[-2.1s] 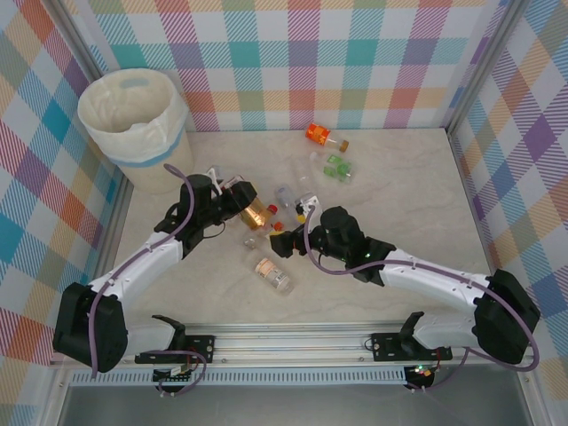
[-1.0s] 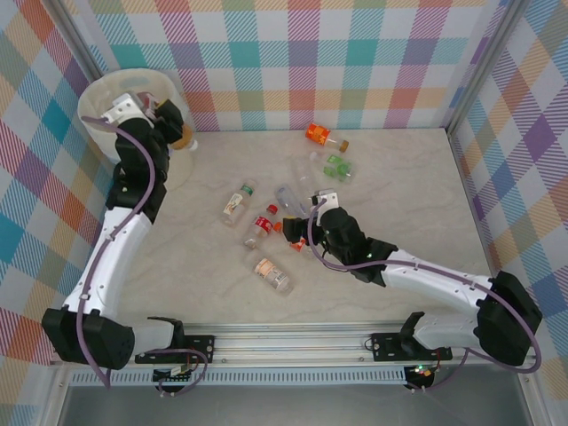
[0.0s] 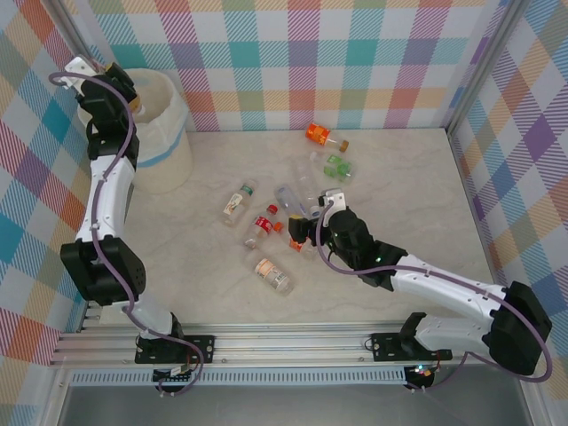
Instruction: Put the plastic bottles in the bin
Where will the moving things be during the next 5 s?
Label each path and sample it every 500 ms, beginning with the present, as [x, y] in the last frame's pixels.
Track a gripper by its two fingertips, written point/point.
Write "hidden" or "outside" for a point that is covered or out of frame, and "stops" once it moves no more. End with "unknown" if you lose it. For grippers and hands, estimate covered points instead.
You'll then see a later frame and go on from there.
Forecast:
clear bottle with green neck and white label: [237, 203] [237, 203] [237, 203] [237, 203] [237, 203] [237, 203] [238, 201] [236, 198] [232, 176] [222, 149] [178, 107]
robot's left gripper: [89, 85]/[108, 69] [89, 99]/[117, 75] [106, 107]/[134, 85] [169, 137]/[200, 122] [214, 192]/[245, 192] [224, 203]/[252, 208] [230, 208]/[248, 212] [228, 204]/[243, 207] [226, 183]/[242, 185] [220, 159]/[237, 159] [179, 121]/[198, 116]

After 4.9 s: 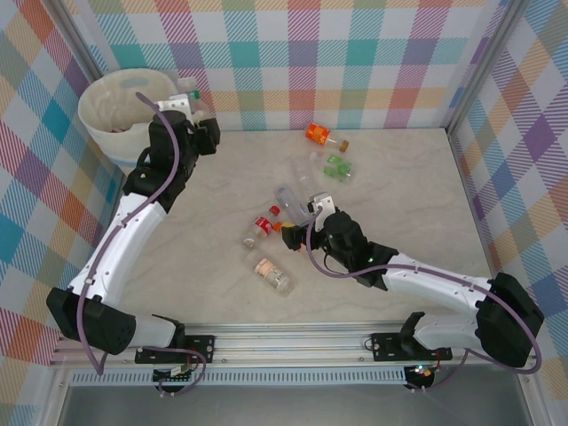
clear bottle with green neck and white label: [193, 111] [118, 91] [87, 76] hidden hidden hidden hidden hidden hidden hidden hidden
bottle with orange cap and orange label: [297, 242] [297, 242] [297, 242] [297, 242] [297, 242] [298, 241] [299, 239] [299, 239] [298, 231] [296, 220] [292, 216]
robot's left gripper: [189, 125]/[208, 122] [119, 107]/[136, 95] [86, 89]/[101, 75] [91, 99]/[119, 78] [93, 98]/[125, 80] [128, 111]/[161, 93] [167, 118]/[193, 97] [178, 163]/[202, 143] [192, 184]/[216, 166] [247, 191]/[267, 180] [274, 191]/[288, 185]
robot's right gripper: [286, 224]/[315, 212] [286, 224]/[315, 211] [290, 221]/[320, 210] [290, 216]/[320, 205] [289, 218]/[319, 207] [298, 231]/[327, 219] [300, 258]/[323, 243] [295, 256]/[316, 243] [303, 253]/[317, 244] [295, 232]/[310, 223] [288, 224]/[302, 216]

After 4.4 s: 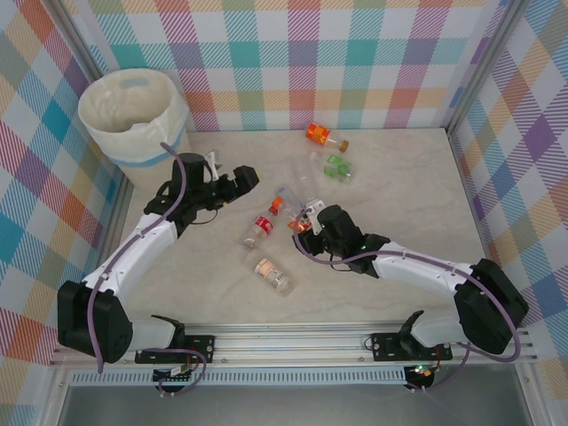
bottle with orange cap and orange label: [297, 221] [293, 217] [288, 213] [278, 205] [246, 179] [214, 153] [170, 128] [140, 110] [135, 99] [143, 107] hidden
robot's left gripper: [236, 191]/[257, 178] [273, 192]/[289, 185] [279, 188]/[285, 185] [272, 186]/[279, 184] [246, 170]/[254, 168] [191, 126]/[202, 123] [129, 94]/[141, 89] [111, 87]/[120, 80] [101, 81]/[110, 74] [106, 77]/[115, 71] [119, 94]/[143, 79]
robot's right gripper: [297, 235]/[311, 226] [289, 224]/[304, 216] [287, 225]/[301, 217] [280, 228]/[304, 214] [291, 215]/[320, 204] [300, 213]/[331, 206] [305, 212]/[336, 207] [306, 212]/[337, 207] [306, 213]/[337, 208] stops

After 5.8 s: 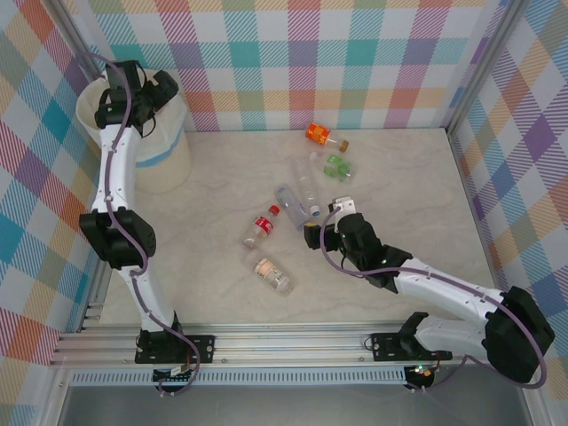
clear unlabeled bottle with white cap: [304, 183] [304, 183] [304, 183] [307, 183] [311, 184] [311, 182] [297, 189] [283, 196] [276, 191] [239, 163] [176, 115]
robot's left gripper: [144, 106]/[168, 85] [151, 89]/[178, 67] [168, 115]/[191, 94] [186, 166]/[204, 145] [205, 168]/[222, 150] [237, 171]/[255, 159] [272, 176]/[292, 170] [274, 171]/[288, 167] [268, 170]/[282, 166] [226, 147]/[244, 142] [141, 94]/[164, 85]
robot's right gripper: [310, 224]/[341, 216] [325, 204]/[354, 200] [305, 188]/[328, 184] [303, 195]/[322, 192] [310, 204]/[324, 201] [309, 204]/[322, 199] [292, 210]/[301, 203] [283, 216]/[291, 209] [286, 214]/[304, 196] [308, 201]/[336, 190] [314, 195]/[344, 188]

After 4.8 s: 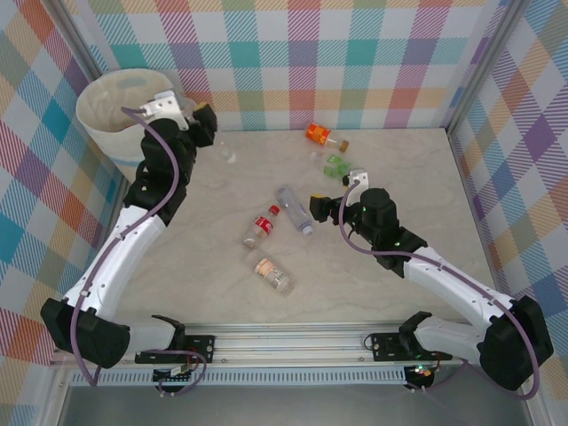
clear unlabeled bottle with white cap: [206, 131] [132, 91] [125, 87] hidden hidden hidden hidden hidden hidden hidden hidden
clear bottle with green label: [335, 167] [335, 167] [335, 167] [335, 167] [335, 167] [335, 167] [335, 167] [335, 167] [334, 167] [333, 175] [319, 191]
robot's left gripper: [180, 112]/[202, 106] [99, 70]/[121, 58] [88, 65]/[109, 50] [82, 54]/[113, 31] [102, 80]/[132, 58] [125, 111]/[153, 91] [114, 118]/[140, 95] [145, 173]/[161, 150] [160, 203]/[175, 181] [182, 205]/[196, 184] [212, 201]/[229, 183]
robot's right gripper: [314, 195]/[344, 188] [314, 195]/[343, 189] [317, 192]/[346, 186] [318, 193]/[348, 188] [317, 201]/[347, 196] [320, 188]/[349, 182] [330, 183]/[354, 171] [336, 181]/[358, 168] [333, 184]/[348, 173] [334, 194]/[346, 188] [320, 214]/[333, 207]

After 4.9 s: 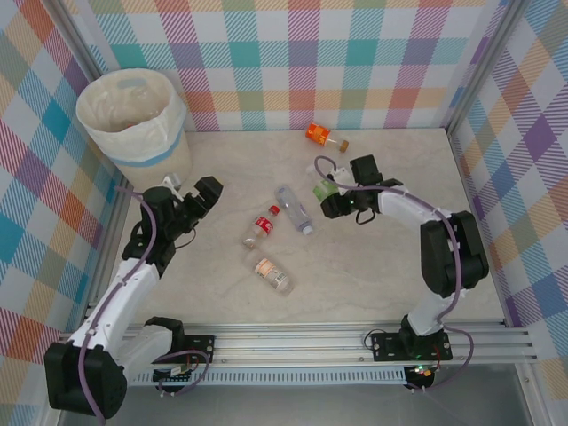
clear bottle with green label: [325, 188] [296, 203] [284, 206] [279, 207] [279, 206] [278, 204] [266, 192] [231, 153] [184, 112] [126, 90] hidden
robot's left gripper: [204, 202]/[219, 183] [244, 191]/[260, 175] [254, 185]/[269, 174] [261, 186]/[270, 179] [265, 182]/[270, 179] [264, 182]/[270, 178] [248, 166]/[255, 163] [226, 135]/[235, 133] [160, 82]/[172, 79] [85, 56]/[97, 52] [72, 63]/[89, 57]
robot's right gripper: [324, 208]/[337, 202] [299, 225]/[310, 216] [283, 230]/[292, 220] [280, 229]/[289, 219] [279, 228]/[289, 219] [278, 221]/[297, 203] [301, 197]/[330, 188] [311, 191]/[343, 185] [311, 193]/[343, 187] [314, 189]/[347, 185] [313, 189]/[345, 186]

